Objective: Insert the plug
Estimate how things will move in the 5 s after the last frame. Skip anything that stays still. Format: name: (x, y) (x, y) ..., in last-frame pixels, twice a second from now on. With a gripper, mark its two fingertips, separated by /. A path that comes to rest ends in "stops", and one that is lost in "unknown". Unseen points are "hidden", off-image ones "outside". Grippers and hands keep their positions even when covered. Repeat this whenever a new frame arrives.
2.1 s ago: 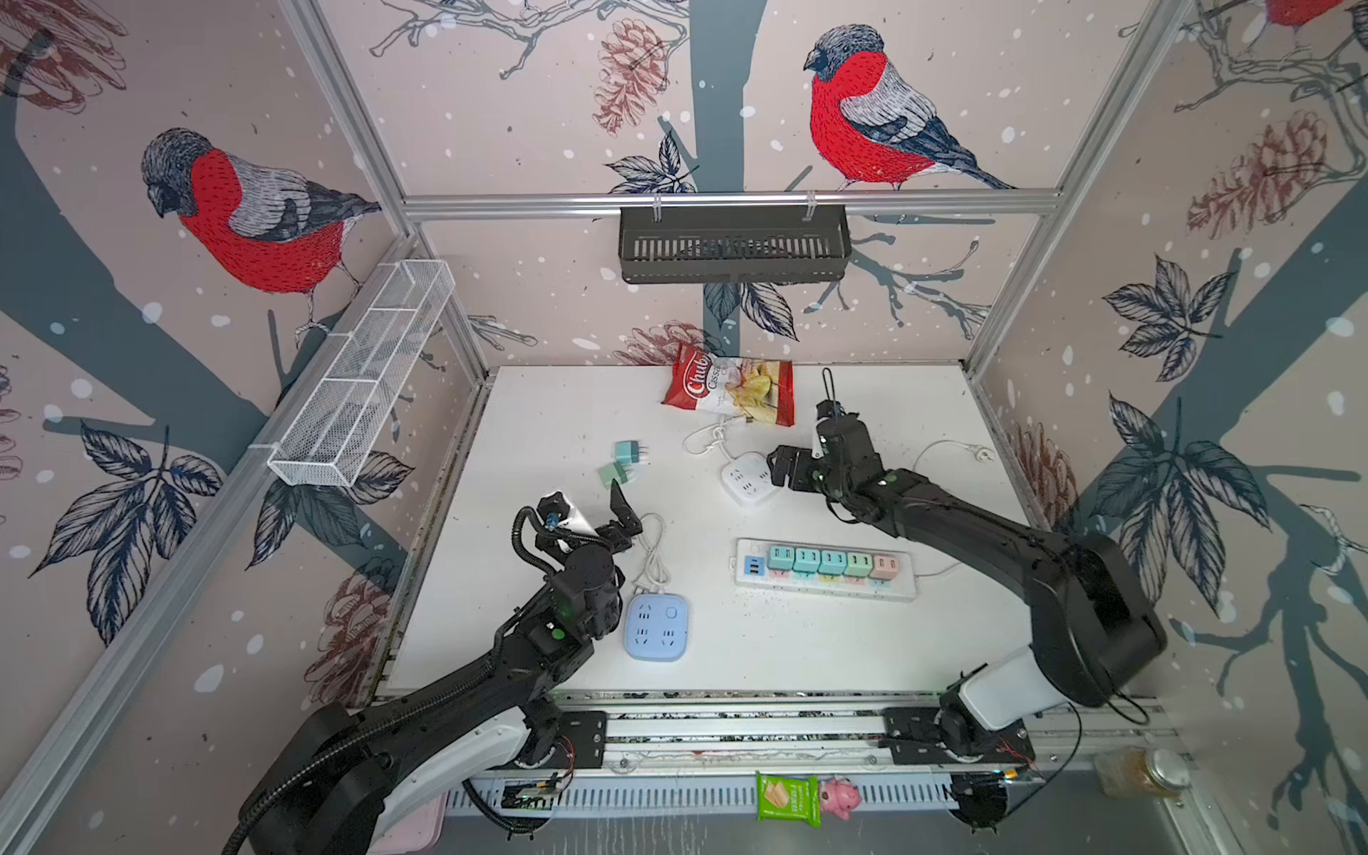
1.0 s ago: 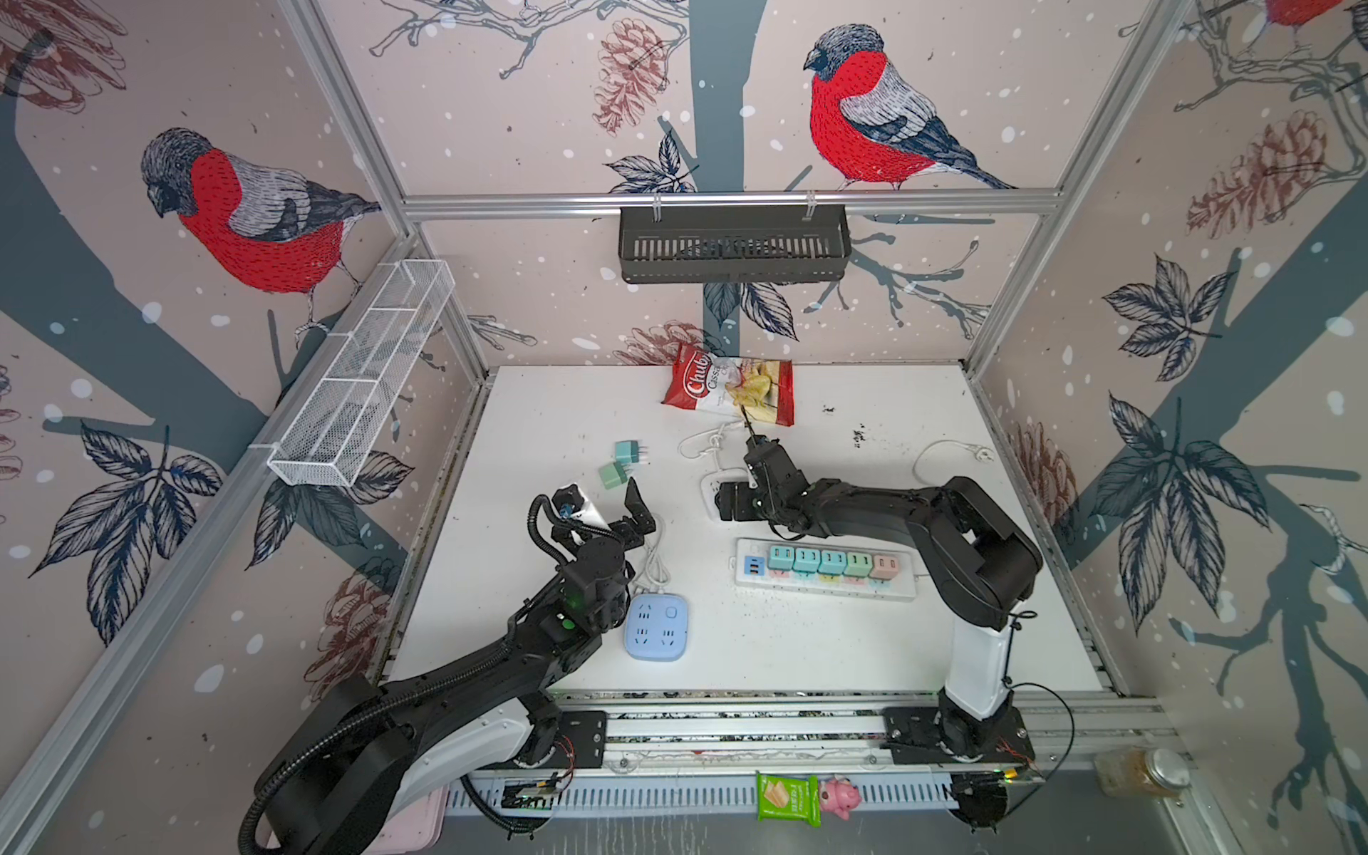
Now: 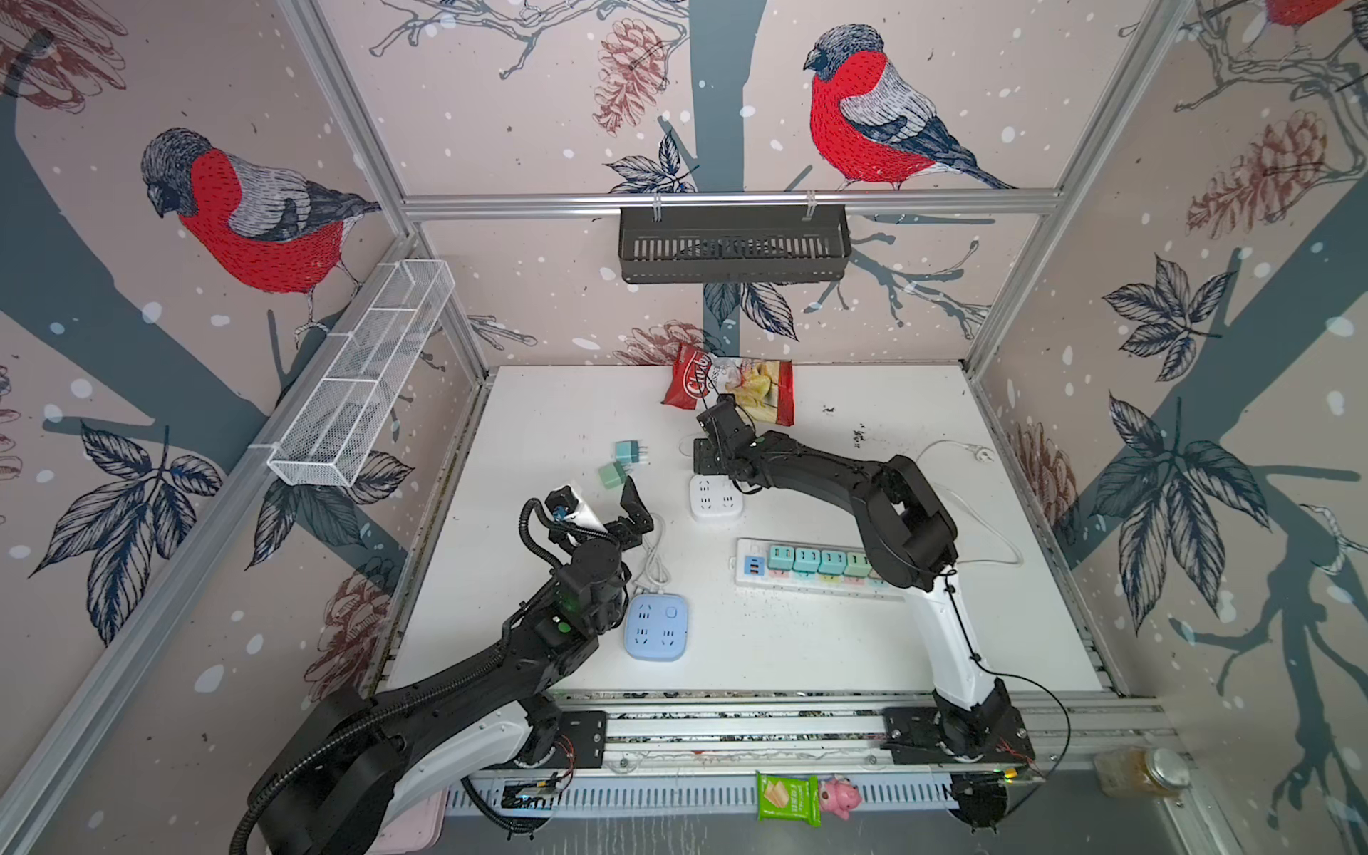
white square socket block: (716, 498) (716, 517) (712, 539) stops
light green plug: hidden hidden (616, 537) (615, 537) (613, 537) hidden hidden hidden (688, 507) (744, 502) (782, 515)
left gripper: (560, 492)/(628, 477) (558, 492)/(626, 475) (526, 496)/(596, 478) (499, 499)/(571, 485) (487, 500)/(554, 496) (488, 500)/(555, 496) (492, 498)/(558, 498) (506, 492)/(573, 489) (521, 485)/(589, 480) (607, 470)/(663, 475) (687, 459)/(732, 476)
right gripper: (697, 442)/(697, 472) (695, 470)/(697, 498) (678, 485)/(683, 515) (641, 495)/(654, 527) (604, 522)/(625, 551) (604, 533)/(623, 558) (609, 543)/(628, 564) (646, 524)/(652, 545) (682, 504)/(676, 526) (752, 496)/(735, 515) (792, 509)/(774, 528)

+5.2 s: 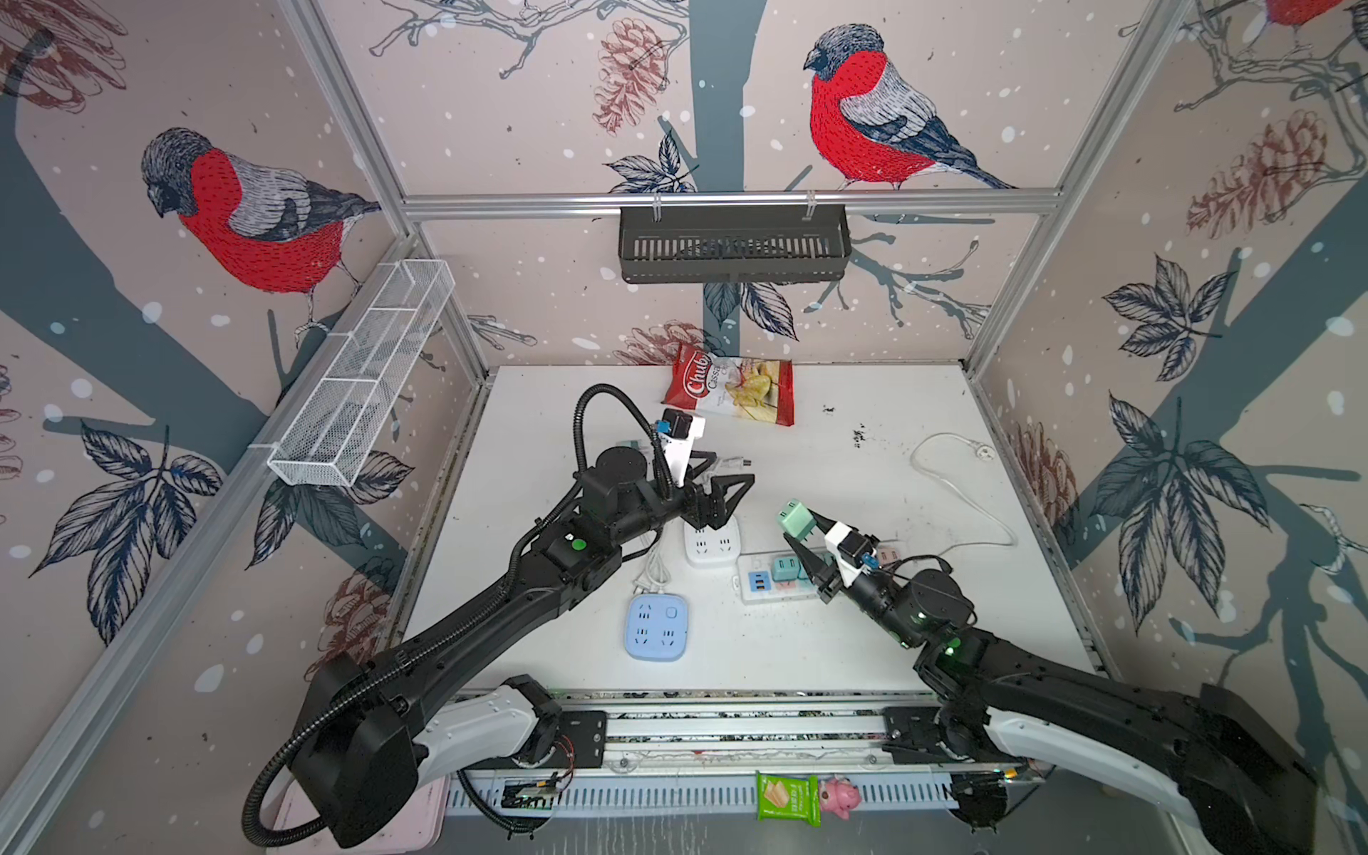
left gripper: (714, 455)/(755, 477) (733, 482)/(761, 509) (747, 501)/(769, 532) (750, 504)/(777, 539) (760, 509)/(781, 546) (769, 516)/(786, 546) (769, 518)/(784, 540) (768, 507)/(781, 526) (743, 506)/(749, 527) (710, 511)/(706, 534) (720, 531)/(715, 554)
right gripper: (806, 513)/(787, 532) (797, 521)/(778, 542) (797, 522)/(777, 546) (803, 518)/(782, 541) (793, 523)/(774, 545) (792, 522)/(775, 545) (789, 523)/(770, 545) (811, 507)/(769, 551) (848, 496)/(844, 525) (889, 488)/(946, 486) (915, 479)/(973, 485)

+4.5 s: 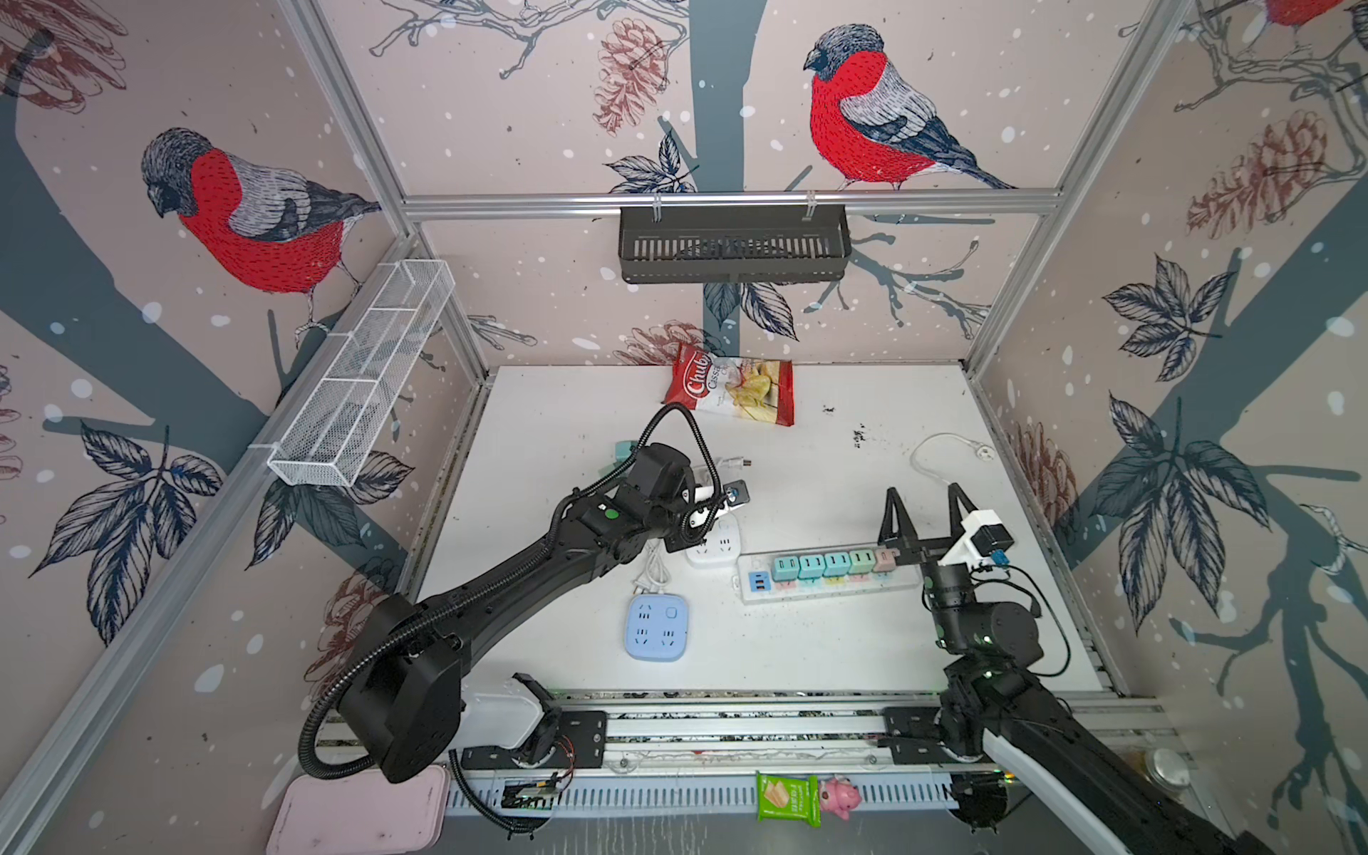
left gripper: (708, 511)/(703, 534) (720, 532)/(716, 556) (725, 524)/(725, 547) (725, 525)/(725, 547) (725, 525)/(725, 547) (726, 524)/(725, 547) (722, 513)/(723, 563) (729, 490)/(740, 548) (636, 452)/(685, 494) (536, 419)/(621, 447) (510, 419)/(593, 459)
right gripper: (891, 487)/(953, 483) (917, 479)/(975, 485) (928, 477)/(981, 485) (921, 477)/(975, 484) (915, 477)/(969, 483) (913, 477)/(966, 483) (913, 477)/(966, 483) (916, 475)/(970, 483) (908, 455)/(965, 469) (878, 438)/(936, 455) (770, 449)/(819, 452)

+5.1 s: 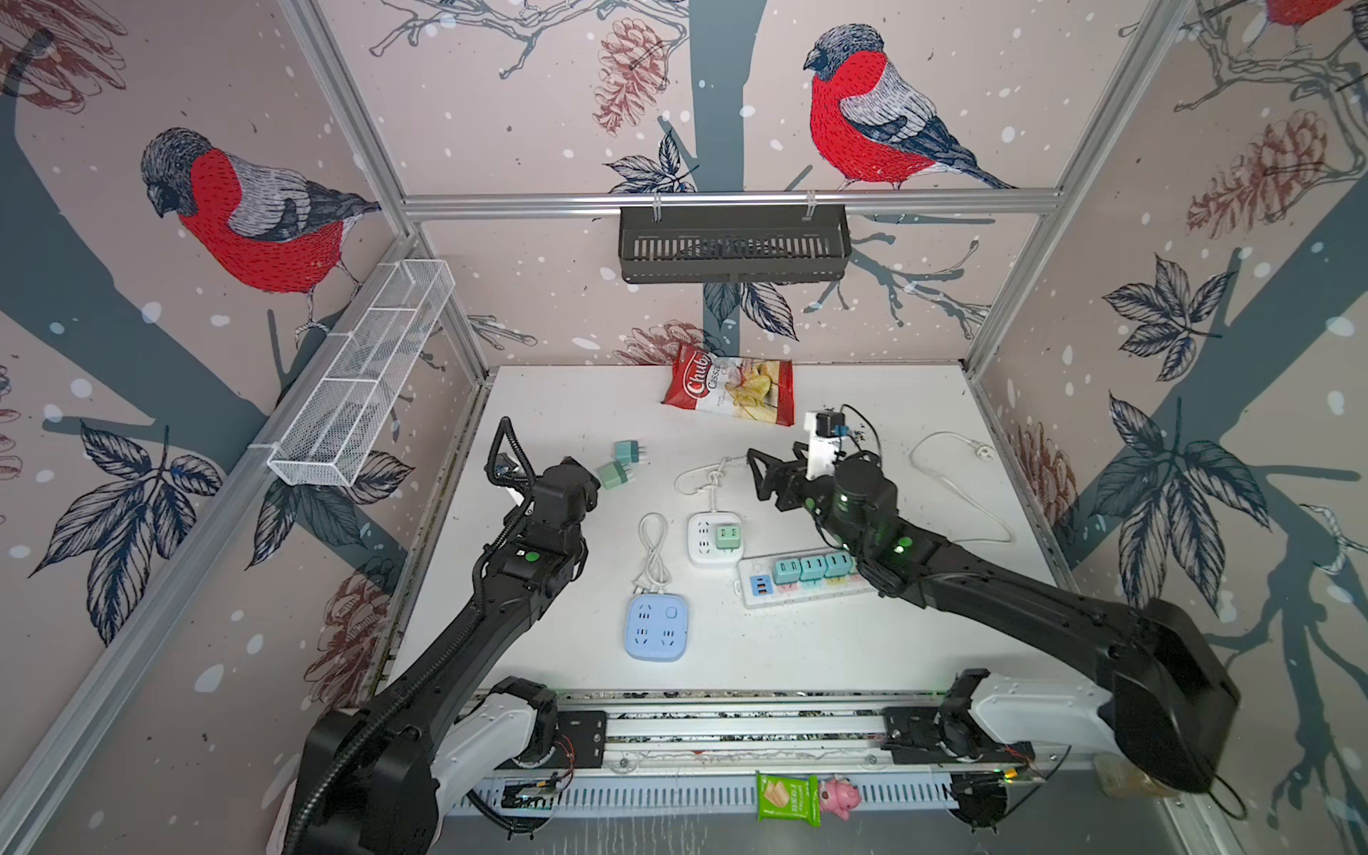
left gripper: (505, 419)/(588, 462) (550, 430)/(595, 462) (589, 436)/(608, 462) (620, 436)/(632, 464) (651, 436)/(657, 465) (676, 435)/(678, 465) (692, 434)/(694, 463) (708, 432)/(710, 460) (681, 435)/(695, 460) (625, 441)/(660, 460) (569, 447)/(625, 460)
right gripper: (748, 451)/(795, 451) (685, 436)/(706, 456) (660, 428)/(665, 461) (692, 430)/(696, 465) (723, 433)/(727, 468) (742, 434)/(747, 470) (743, 434)/(749, 470) (743, 434)/(751, 470) (731, 436)/(739, 470) (710, 438)/(717, 470) (688, 441)/(695, 470)

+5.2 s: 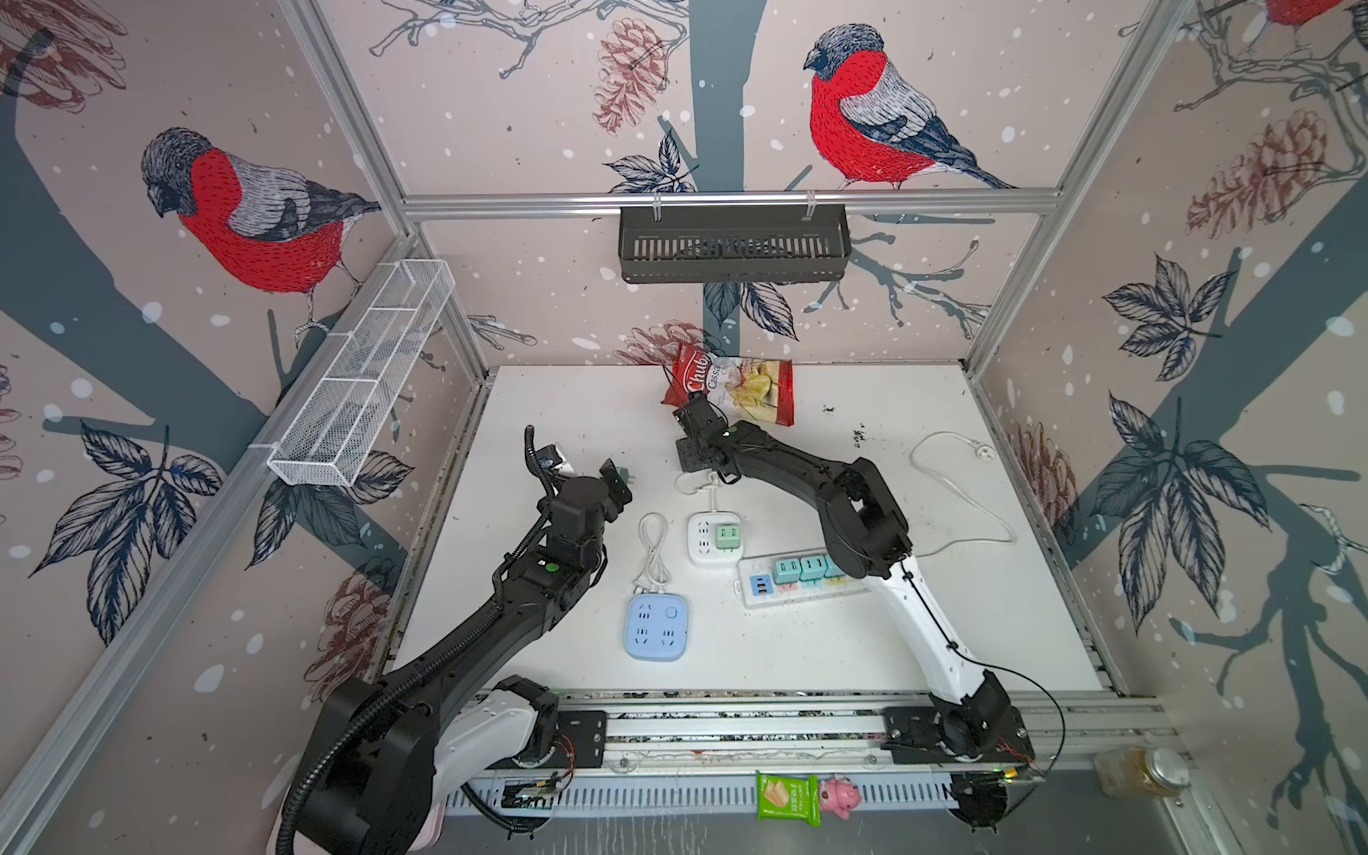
left gripper: (547, 449)/(611, 460) (550, 447)/(616, 458) (551, 447)/(618, 457) (552, 446)/(619, 457) (553, 446)/(620, 456) (553, 445)/(621, 456) (554, 445)/(622, 455) (554, 445)/(622, 455) (555, 445)/(624, 455) (566, 442)/(631, 452) (595, 430)/(653, 441)
right gripper: (680, 442)/(686, 470) (721, 441)/(729, 469) (754, 445)/(761, 473) (769, 450)/(773, 478) (774, 451)/(774, 479) (780, 453)/(775, 480) (778, 455)/(773, 484) (774, 457)/(770, 485) (772, 461)/(769, 487) (784, 450)/(782, 477) (834, 451)/(810, 459)

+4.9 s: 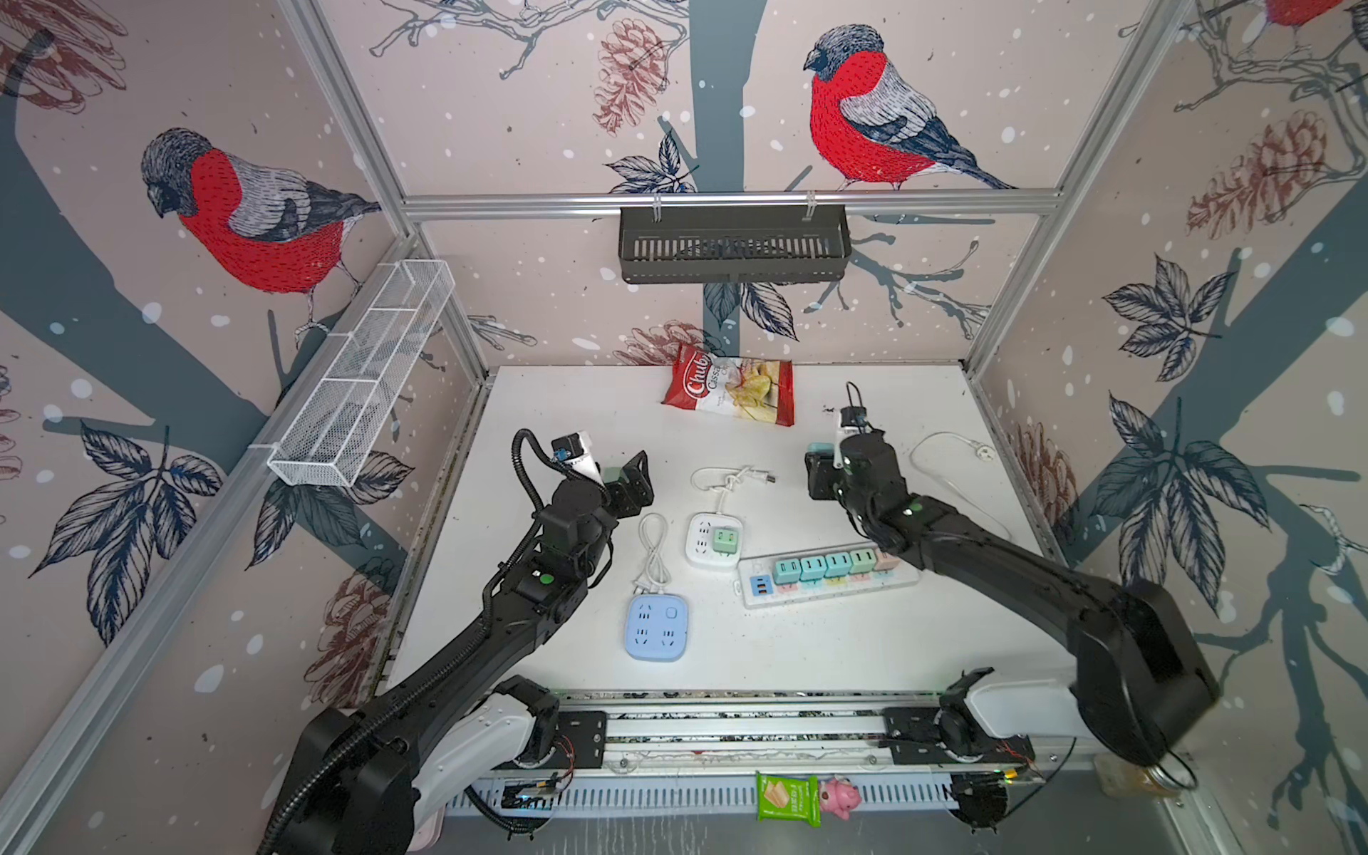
teal plug: (821, 453) (834, 464) (814, 537) (822, 540) (825, 541) (820, 539) (815, 528) (755, 472) hidden hidden hidden
left gripper: (581, 438)/(643, 451) (648, 398)/(692, 400) (708, 393)/(737, 417) (773, 471)/(795, 501) (804, 509)/(823, 541) (814, 519)/(823, 551) (810, 513)/(816, 542) (747, 464)/(757, 488) (701, 502)/(697, 528) (699, 516)/(695, 542) (700, 529)/(696, 553)
right gripper: (831, 449)/(808, 455) (847, 460)/(819, 472) (825, 526)/(802, 549) (831, 526)/(809, 552) (834, 526)/(812, 554) (829, 524)/(809, 555) (844, 510)/(794, 552) (865, 503)/(806, 545) (913, 487)/(844, 509) (961, 486)/(895, 483) (980, 491)/(917, 482)

